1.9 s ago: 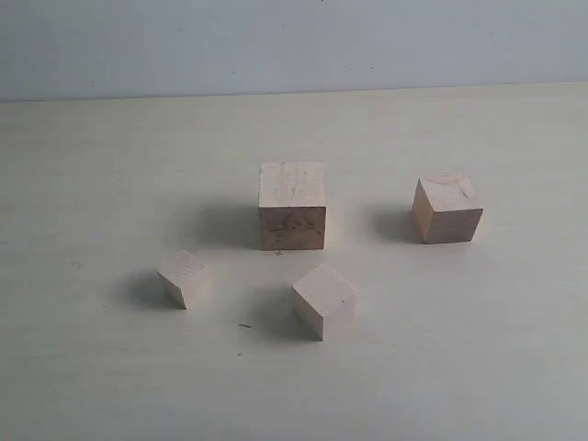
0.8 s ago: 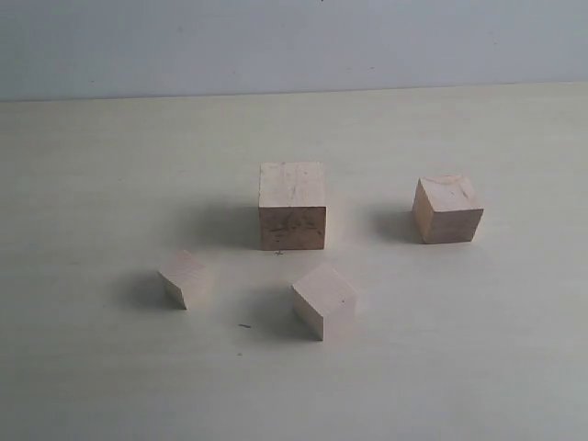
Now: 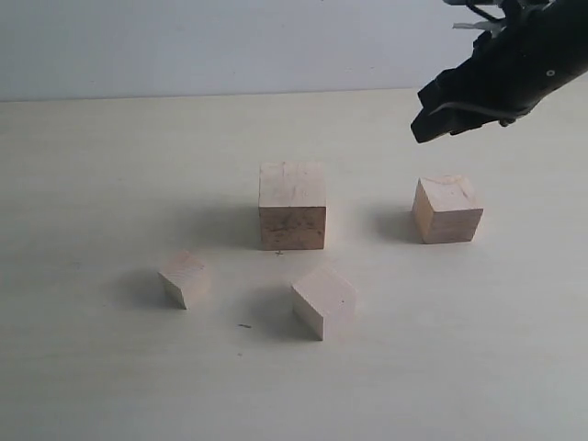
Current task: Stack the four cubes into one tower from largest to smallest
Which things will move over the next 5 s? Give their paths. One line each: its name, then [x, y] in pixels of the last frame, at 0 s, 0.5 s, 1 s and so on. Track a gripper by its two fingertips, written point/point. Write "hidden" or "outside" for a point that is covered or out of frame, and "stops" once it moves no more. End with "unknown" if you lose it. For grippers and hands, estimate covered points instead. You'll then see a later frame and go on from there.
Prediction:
robot's right gripper: [410, 139]/[444, 132] [398, 137]/[449, 130] [396, 153]/[447, 144] [416, 188]/[469, 174] [404, 179]/[457, 170] [417, 155]/[471, 129] [488, 126]/[555, 133] [419, 192]/[475, 180] [401, 195]/[461, 184] [406, 185]/[467, 166] [461, 123]/[535, 101]

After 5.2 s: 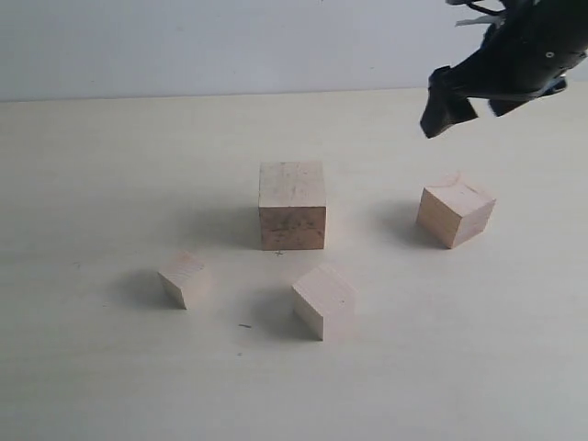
second-largest wooden cube: [456, 210] [456, 210] [456, 210] [456, 210] [451, 199] [426, 141] [305, 120] [288, 144] [289, 152] [291, 162] [284, 160]
robot's right gripper: [427, 131]/[492, 112] [412, 160]/[468, 139] [416, 197]/[468, 174] [417, 204]/[470, 184] [434, 206]/[475, 190] [410, 153]/[457, 149] [263, 91]/[309, 88] [277, 155]/[294, 117] [280, 164]/[293, 124] [282, 173]/[294, 133] [275, 163]/[292, 122]

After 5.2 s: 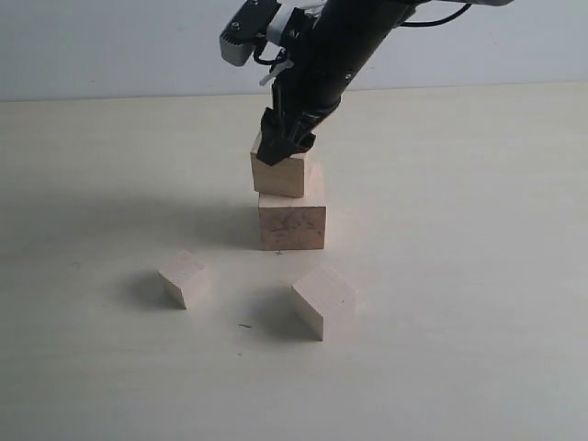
largest wooden cube: [292, 206] [295, 206] [305, 207] [307, 207] stops
second-largest wooden cube: [281, 160] [284, 160] [294, 162] [300, 166] [300, 163] [300, 158] [313, 152] [296, 161] stops
robot's right gripper: [264, 163]/[284, 124] [270, 165]/[288, 128] [281, 166]/[298, 128] [280, 168]/[304, 135] [278, 161]/[315, 138] [272, 138]/[322, 133] [286, 132]/[338, 127] [263, 141]/[320, 140] [264, 147]/[322, 145] [263, 118]/[324, 117] [338, 68]/[340, 67]

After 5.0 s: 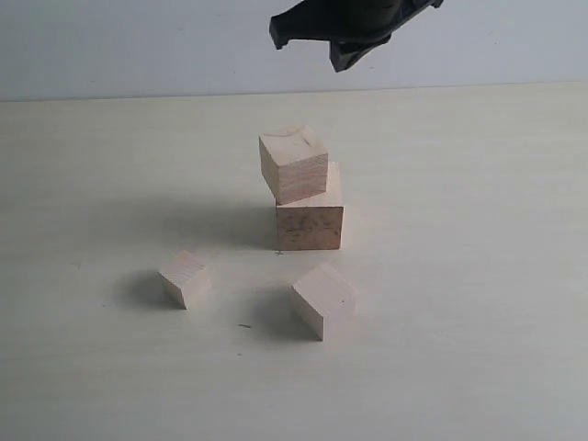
second-largest wooden cube: [293, 164] [293, 164] [293, 164] [293, 164] [300, 162] [313, 161] [322, 160] [320, 161] [309, 164] [298, 166] [300, 165]
robot's left gripper: outside outside outside [250, 160]/[250, 160] [268, 145]/[269, 145] [275, 132]/[275, 132] [284, 143]/[285, 143] [263, 126]/[263, 126] [258, 131]/[259, 131] [250, 147]/[250, 147] [271, 142]/[272, 142]
robot's right gripper: [338, 68]/[340, 67] [370, 81]/[371, 81] [368, 106]/[368, 107] [365, 109]/[365, 109] [355, 139]/[355, 139] [335, 132]/[336, 132] [365, 152]/[365, 152] [356, 148]/[356, 148] [341, 170]/[341, 170] [331, 169]/[331, 169] [335, 168]/[335, 168]

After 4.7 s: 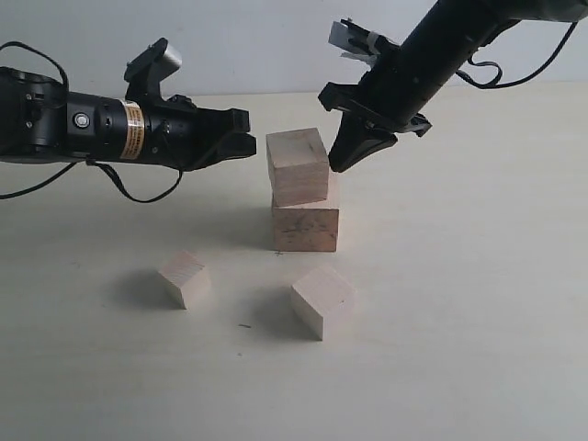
robot's left gripper: [253, 146]/[253, 146] [273, 135]/[273, 135] [275, 139]/[276, 139] [276, 139]/[277, 139] [223, 78]/[223, 77] outside outside outside outside stops
robot's right gripper: [332, 170]/[333, 170] [336, 163]/[336, 163] [337, 163]/[337, 163] [338, 164]/[338, 164] [350, 152]/[351, 152] [412, 124]/[412, 124] [344, 223]/[344, 223] [299, 282]/[349, 254] [294, 292]/[345, 267] [300, 304]/[347, 278] [302, 300]/[344, 277]

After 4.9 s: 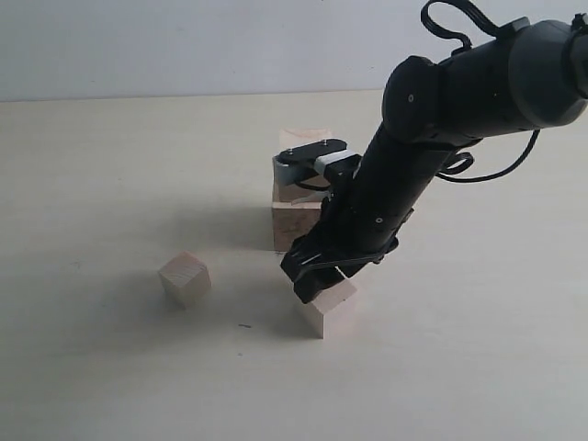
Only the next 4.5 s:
third-largest wooden cube: [323, 301] [336, 314] [354, 312] [299, 96] [263, 72] [288, 92] [294, 82] [287, 90] [300, 87] [308, 107]
robot's right gripper: [301, 299]/[344, 275] [314, 329]/[353, 308] [329, 330]/[373, 309] [260, 110]/[319, 106] [229, 74]/[272, 54] [280, 119]/[296, 80] [277, 98]/[316, 72] [247, 100]/[302, 108] [268, 84]/[322, 96] [275, 108]/[328, 116]

